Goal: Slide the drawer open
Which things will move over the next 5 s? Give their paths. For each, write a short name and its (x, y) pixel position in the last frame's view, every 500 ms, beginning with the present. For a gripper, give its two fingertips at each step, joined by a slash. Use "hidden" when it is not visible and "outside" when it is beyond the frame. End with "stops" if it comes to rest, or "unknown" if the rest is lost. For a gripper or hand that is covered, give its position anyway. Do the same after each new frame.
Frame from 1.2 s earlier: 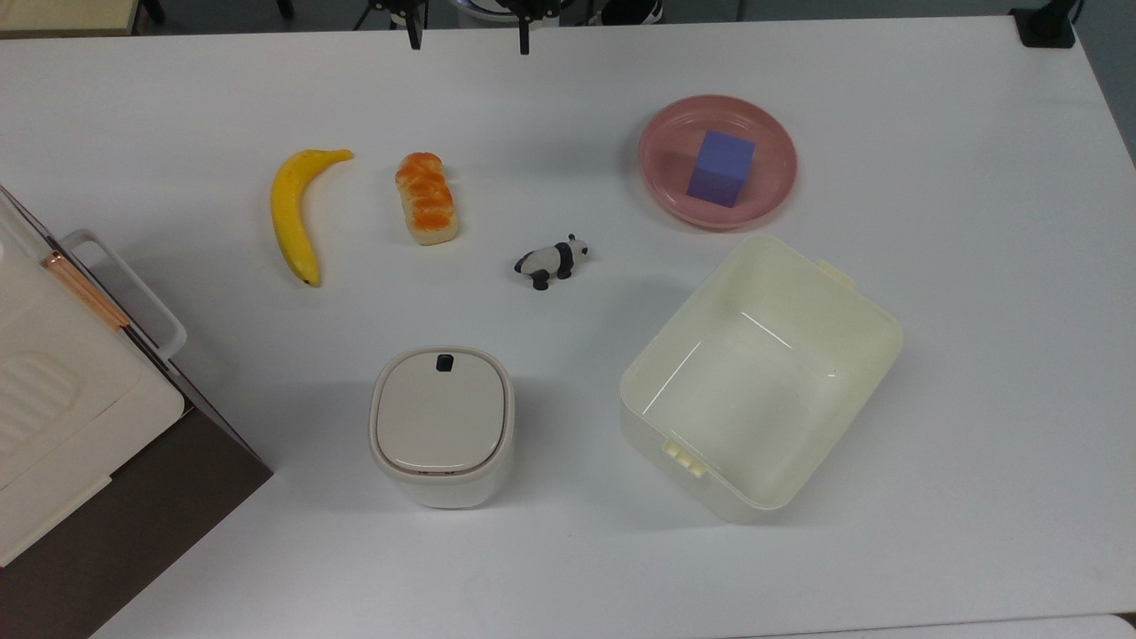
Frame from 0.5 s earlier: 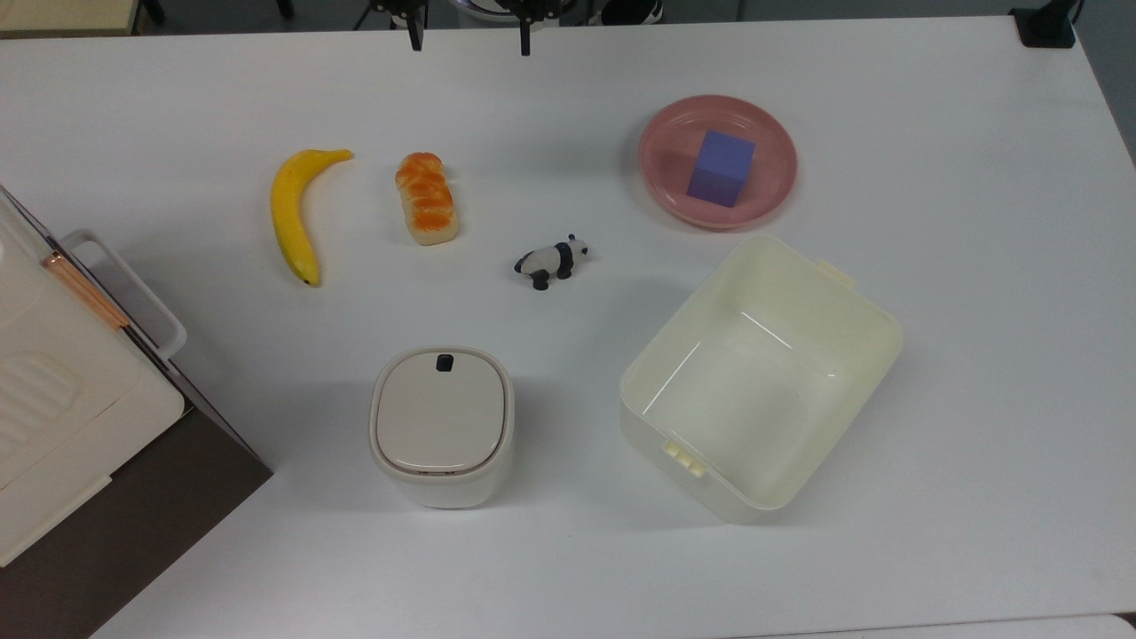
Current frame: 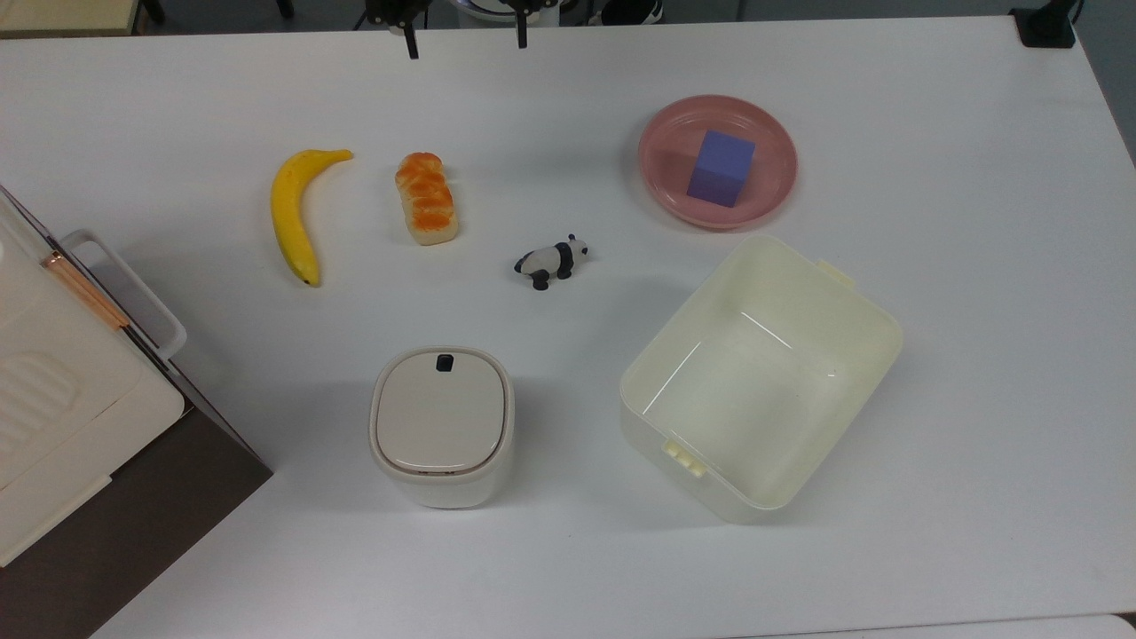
wooden drawer with white handle: (92, 351) (92, 351) (92, 351) (92, 351) (92, 351) (92, 351) (95, 349) (99, 344) (103, 341) (111, 333) (140, 317)
gripper: (418, 50)/(516, 42) (386, 72)/(476, 37) (319, 119)/(407, 81) (246, 211)/(335, 182) (170, 266)/(262, 241) (134, 299)/(219, 278) (126, 298)/(199, 280) (140, 296)/(163, 290) (146, 296)/(159, 292) (155, 291)/(168, 287) (197, 275)/(209, 271)

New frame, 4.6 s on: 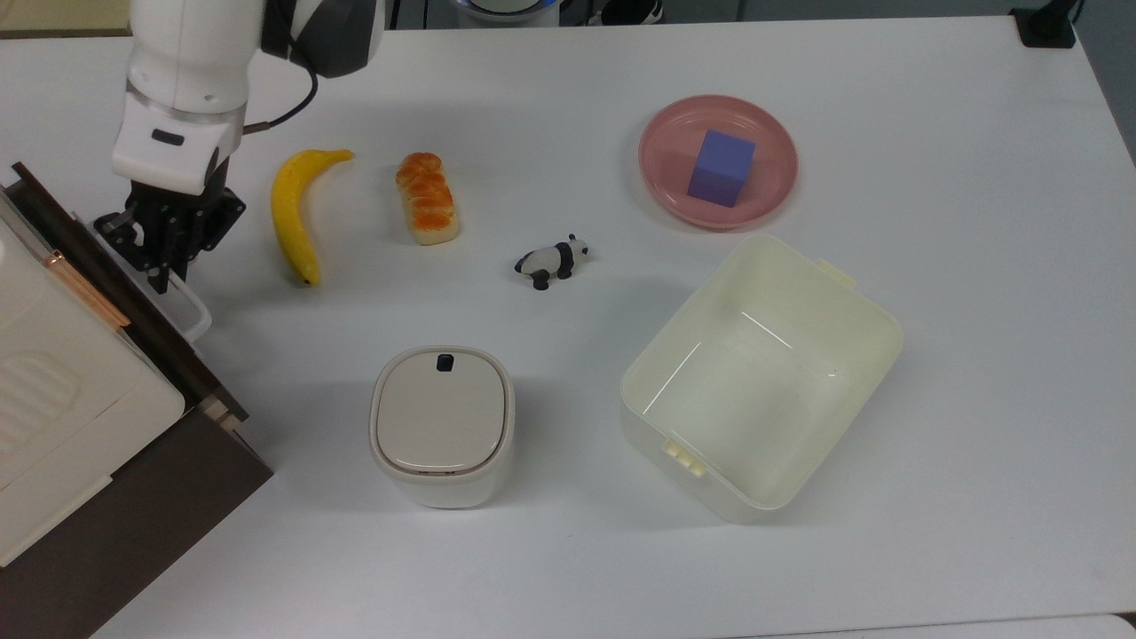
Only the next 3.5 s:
wooden drawer with white handle: (114, 330) (146, 314) (167, 303) (180, 294) stops
cream box with copper handle: (53, 382) (68, 384) stops
gripper: (160, 288)/(173, 284) (206, 273)/(219, 269) (234, 264)/(246, 261) (249, 255)/(261, 252) (271, 260)/(332, 239) (411, 190)/(494, 173) (440, 93)/(536, 92) (435, 84)/(530, 88)

